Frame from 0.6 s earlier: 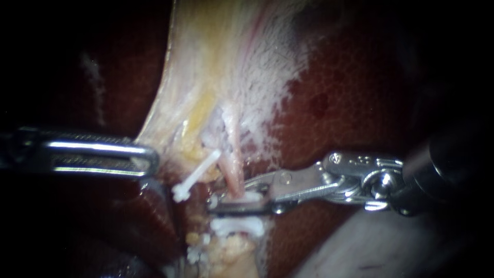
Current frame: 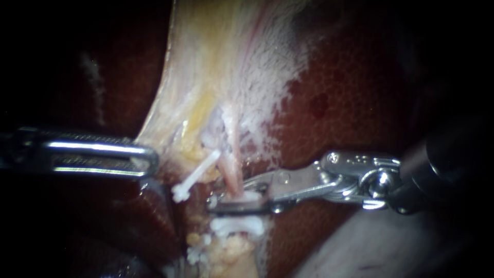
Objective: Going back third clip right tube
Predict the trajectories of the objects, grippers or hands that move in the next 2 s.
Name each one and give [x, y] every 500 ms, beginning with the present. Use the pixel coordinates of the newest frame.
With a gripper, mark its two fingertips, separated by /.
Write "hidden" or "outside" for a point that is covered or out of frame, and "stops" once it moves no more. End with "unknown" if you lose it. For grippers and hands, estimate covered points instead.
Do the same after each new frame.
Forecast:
white surgical clip: [234, 201] [233, 195] [231, 192] [233, 186] [238, 186]
left gripper: [157, 164]/[152, 154] [155, 163]/[150, 152] [152, 158]/[147, 147] [151, 146]/[147, 137] [178, 152]/[173, 144]
right gripper: [212, 198]/[209, 211] [239, 171]/[242, 216] [299, 133]/[299, 188] [306, 134]/[307, 193] [306, 136]/[307, 194]

